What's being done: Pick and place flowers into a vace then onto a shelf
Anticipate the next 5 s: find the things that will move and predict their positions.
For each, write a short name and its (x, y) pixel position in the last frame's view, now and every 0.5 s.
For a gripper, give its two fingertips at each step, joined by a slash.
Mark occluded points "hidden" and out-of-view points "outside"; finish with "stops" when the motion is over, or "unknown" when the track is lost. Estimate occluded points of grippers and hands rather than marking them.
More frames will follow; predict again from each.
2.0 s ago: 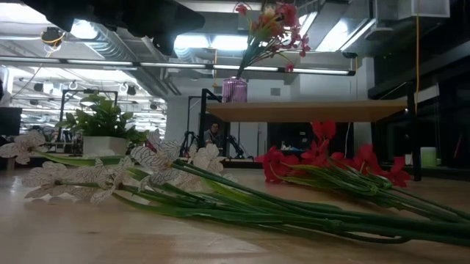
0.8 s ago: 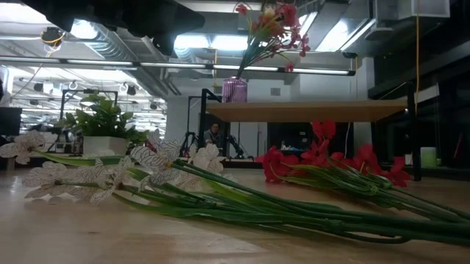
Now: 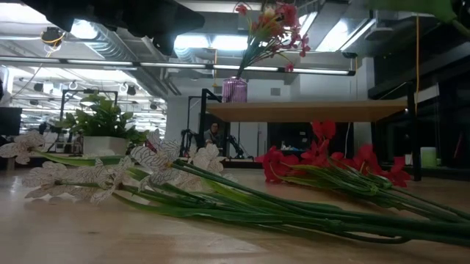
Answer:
robot's left gripper: (204, 22)/(204, 22) (204, 24)/(203, 24) (199, 24)/(198, 24) (182, 13)/(182, 13) (175, 29)/(175, 29) (227, 21)/(227, 20) (256, 51)/(249, 47) (270, 72)/(250, 65) (246, 123)/(221, 122) (212, 169)/(183, 173) (165, 205)/(138, 215)

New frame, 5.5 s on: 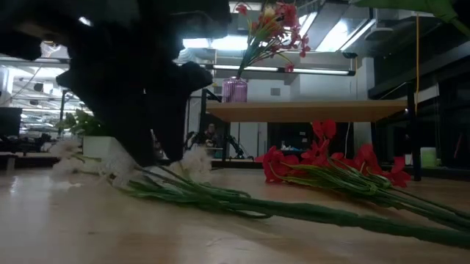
white artificial flower bunch: (219, 194) (218, 194) (215, 194) (204, 177) (185, 137) (165, 96) (182, 69) (208, 46) (234, 22) (268, 11) (317, 6)
robot's left gripper: (177, 163)/(151, 168) (215, 140)/(190, 141) (170, 193)/(141, 201) (153, 205)/(146, 207) (134, 150)/(133, 150) (146, 99)/(146, 99) (188, 56)/(188, 56) (210, 25)/(209, 25) (210, 12)/(210, 12) (227, 1)/(227, 1) outside

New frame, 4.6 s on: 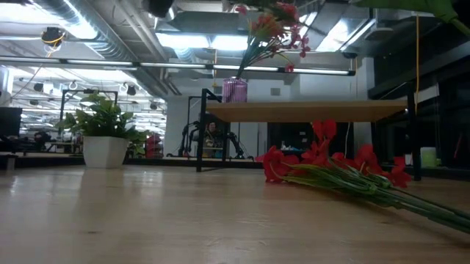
white artificial flower bunch: (275, 9) (327, 6) (266, 13) (255, 16) (261, 11) (281, 4) (313, 2) (328, 3) (339, 6) (339, 6) (322, 12)

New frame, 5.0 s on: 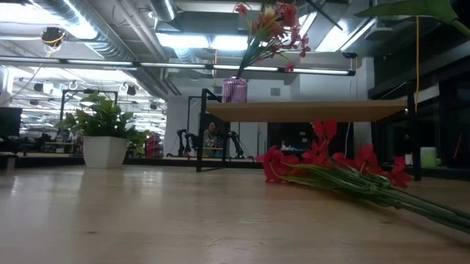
robot's left gripper: outside (208, 23)/(208, 23) (208, 34)/(208, 34) (211, 27)/(211, 27) (211, 25)/(211, 25) (212, 25)/(212, 25) (212, 20)/(212, 20) stops

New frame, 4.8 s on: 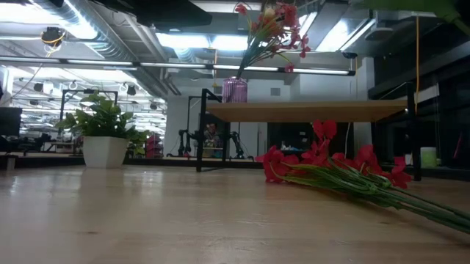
robot's left gripper: (212, 20)/(212, 20) (212, 20)/(212, 20) (212, 21)/(212, 21) (212, 21)/(211, 21) (211, 21)/(211, 21) (211, 22)/(211, 21) (211, 22)/(211, 22) (209, 22)/(209, 22) (229, 59)/(229, 59) (307, 112)/(307, 112) (329, 137)/(325, 144)
robot's right gripper: outside outside outside outside/(457, 2) outside outside outside outside outside (466, 43)/(466, 43) (466, 43)/(466, 43)

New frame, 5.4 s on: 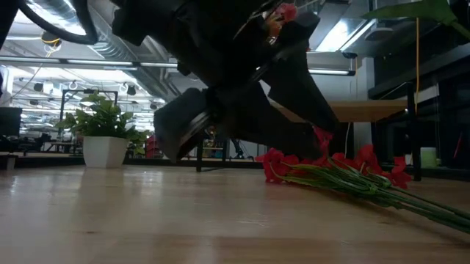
red artificial flower bunch: (350, 176) (350, 176) (350, 176) (355, 178) (361, 178) (365, 178) (369, 177) (371, 177) (355, 176) (343, 177) (336, 178)
robot's left gripper: (336, 131)/(320, 153) (338, 147)/(316, 173) (339, 143)/(321, 168) (335, 170)/(314, 193) (349, 172)/(334, 192) (348, 170)/(333, 190) (346, 162)/(335, 180) (350, 187)/(347, 191) (326, 180)/(326, 180) (280, 191)/(280, 191) (276, 143)/(276, 143)
robot's right gripper: (467, 42)/(466, 43) (467, 42)/(467, 43) (465, 40)/(464, 42) (463, 39)/(462, 41) (464, 39)/(463, 40) (464, 38)/(463, 40) (465, 37)/(464, 39) (461, 35)/(460, 36) stops

